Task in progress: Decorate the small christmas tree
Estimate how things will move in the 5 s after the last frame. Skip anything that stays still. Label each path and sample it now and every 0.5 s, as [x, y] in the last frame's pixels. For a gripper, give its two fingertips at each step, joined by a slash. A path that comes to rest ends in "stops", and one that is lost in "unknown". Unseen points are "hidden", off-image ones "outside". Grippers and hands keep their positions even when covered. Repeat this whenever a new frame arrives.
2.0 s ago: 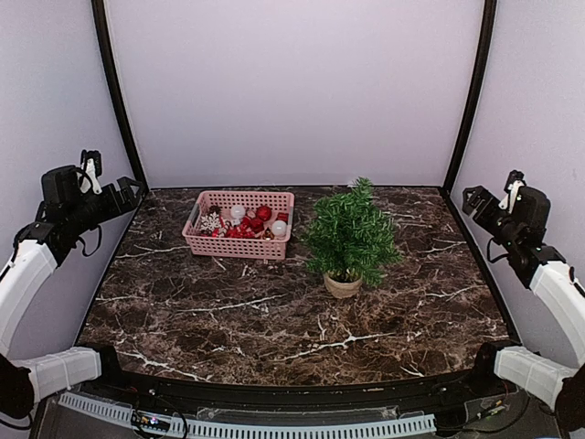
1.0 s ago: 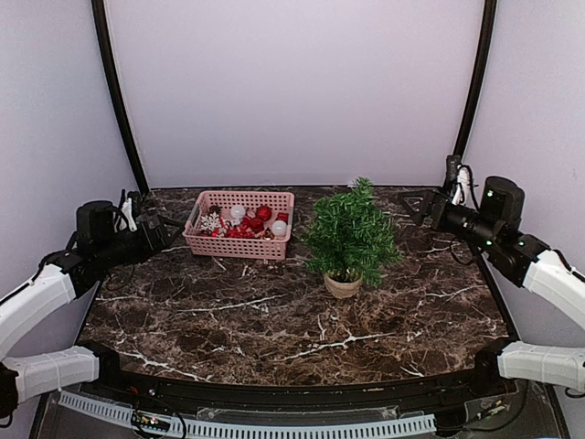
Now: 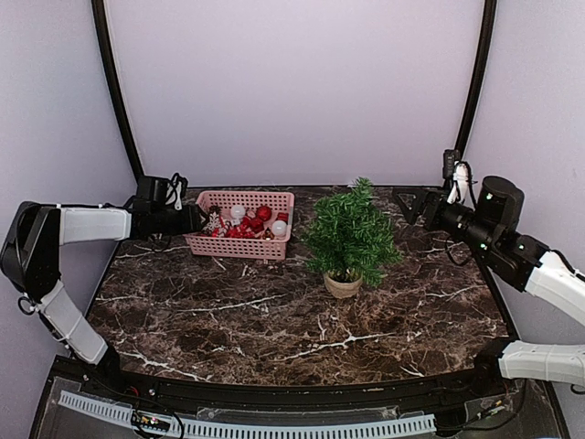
wire string of fairy lights: [224, 219] [218, 197] [210, 177] [200, 158] [193, 146] [194, 146] [306, 148] [412, 191] [436, 207] [433, 208] [430, 210]
robot's left gripper: [194, 222]/[210, 219] [197, 198]/[197, 198] [186, 141]/[186, 141] [171, 111]/[171, 111] [164, 93]/[164, 93] [160, 97]/[160, 97] [167, 170]/[172, 174] [183, 211]/[199, 206] [227, 223]/[245, 218] [264, 232]/[279, 231] [276, 243]/[277, 243]
robot's right gripper: [393, 191]/[419, 193] [397, 163]/[424, 163] [338, 170]/[363, 157] [254, 175]/[281, 152] [208, 204]/[236, 176] [232, 199]/[232, 198] [368, 116]/[368, 116] [476, 117]/[476, 118] [499, 143]/[499, 143] [500, 147]/[501, 147] [502, 149]/[503, 149]

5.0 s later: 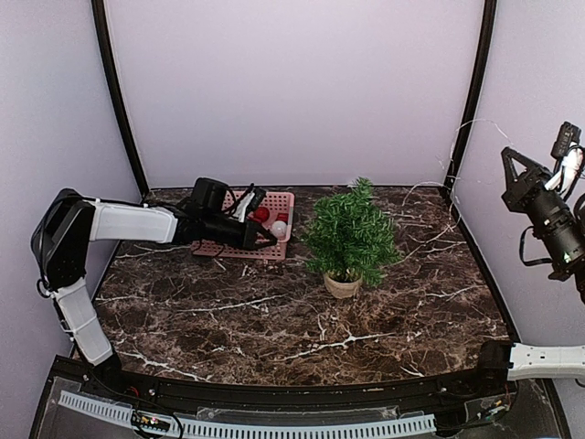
wire string of fairy lights: [430, 210] [363, 224] [312, 224] [297, 260] [305, 282] [286, 284] [279, 288] [279, 288] [285, 288] [311, 284] [316, 288]
robot's left gripper: [275, 241]/[276, 242] [242, 150]/[243, 150] [200, 77]/[201, 78] [222, 137]/[222, 137] [239, 212]/[239, 212] [241, 201]/[241, 201] [239, 195]/[240, 195] [239, 194]/[239, 194] [233, 193]/[244, 194] [207, 235]/[224, 235] [222, 312]/[244, 320]
robot's right gripper: [502, 149]/[502, 149] [478, 173]/[478, 173] [451, 202]/[452, 202] [430, 233]/[432, 233] [427, 234]/[451, 235] [282, 246]/[313, 231] [195, 291]/[224, 275] [197, 292]/[201, 291] [242, 251]/[242, 251] [333, 202]/[334, 202] [342, 202]/[343, 202]

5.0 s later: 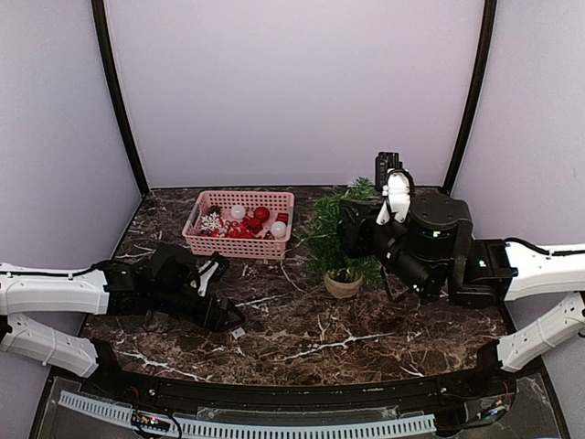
wire string of fairy lights: [315, 288] [320, 288] [322, 288] [327, 288] [327, 288] [327, 288] [328, 288] [331, 288] stops
robot's left gripper: [221, 310]/[244, 318] [229, 322]/[247, 331] [230, 332]/[244, 341] [234, 332]/[244, 340] [234, 334]/[241, 339] [233, 334]/[243, 341] [233, 334]/[244, 342] [234, 333]/[246, 343] [236, 333]/[248, 343] [240, 336]/[245, 341] [231, 321]/[254, 340]
robot's right gripper: [341, 203]/[342, 203] [351, 199]/[352, 199] [354, 199]/[354, 199] [359, 199]/[359, 199] [359, 198]/[360, 198] [359, 198]/[359, 198] [359, 198]/[359, 199] [358, 199]/[358, 199] [357, 199]/[357, 199] stops

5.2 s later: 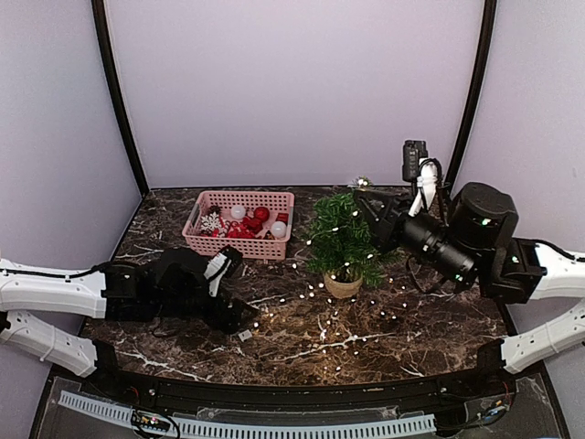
wire string of fairy lights: [335, 287] [340, 281] [344, 279] [346, 278] [347, 278] [347, 276] [346, 274] stops
robot's left gripper: [230, 295]/[256, 312] [272, 277]/[293, 296] [263, 310]/[280, 327] [261, 325]/[268, 333] [266, 330]/[267, 331] [278, 309]/[278, 310] [301, 279]/[303, 280] [285, 293]/[299, 303] [294, 296]/[309, 304] [302, 292]/[311, 296] [308, 286]/[309, 287]
robot's right gripper: [355, 193]/[355, 193] [380, 168]/[381, 168] [388, 167]/[388, 167] [396, 163]/[397, 163] [399, 160]/[399, 160] [398, 159]/[398, 159] [386, 156]/[386, 156] [348, 171]/[348, 171] [349, 167]/[349, 166] [352, 163]/[352, 163] [352, 162]/[352, 162]

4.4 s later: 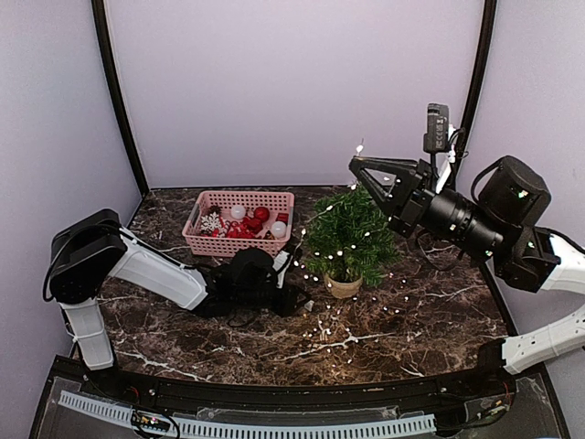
wire string of fairy lights: [343, 273] [343, 273] [343, 273] [343, 273] [343, 273] [342, 272] [345, 271] [350, 271] stops
robot's left gripper: [301, 293]/[310, 298] [308, 288]/[309, 288] [301, 275]/[302, 276] [297, 274]/[307, 280] [307, 278]/[316, 282] [309, 285]/[310, 286] [319, 275]/[320, 276] [342, 276]/[343, 277] [349, 271]/[350, 272] [351, 260]/[352, 260] [347, 262]/[348, 263]
robot's right gripper: [352, 163]/[352, 163] [352, 162]/[352, 162] [351, 164]/[352, 164] [351, 165]/[352, 165] [352, 164]/[352, 164] [352, 164]/[353, 164] [352, 164]/[353, 164] [358, 162]/[358, 162] [366, 161]/[366, 161] stops

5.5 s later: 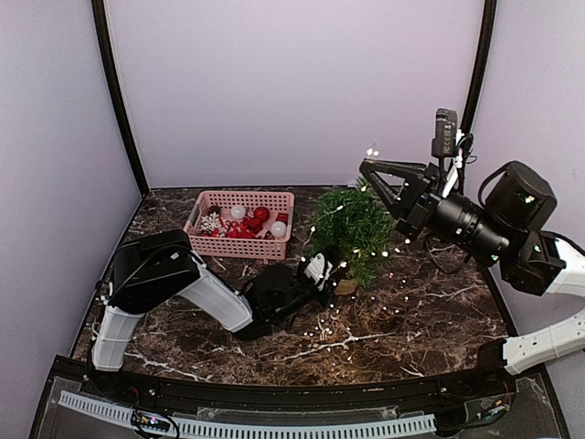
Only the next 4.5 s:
wire string of fairy lights: [351, 271] [350, 271] [357, 277] [359, 286] [358, 293] [361, 297] [364, 301] [362, 303] [359, 296] [358, 293]
robot's left gripper: [343, 260]/[350, 266] [332, 268]/[342, 279] [311, 273]/[325, 287] [302, 269]/[321, 278] [304, 261]/[326, 265] [313, 256]/[318, 257] [308, 249]/[310, 249] [302, 244]/[304, 244] [300, 238]/[312, 241] [300, 249]/[320, 253]
robot's right gripper: [362, 165]/[362, 165] [358, 168]/[358, 168] [381, 180]/[381, 180] [376, 206]/[376, 206] [370, 228]/[370, 228] [388, 221]/[388, 220] [390, 244]/[390, 244] [392, 253]/[392, 253] [384, 228]/[384, 228] [384, 212]/[384, 211]

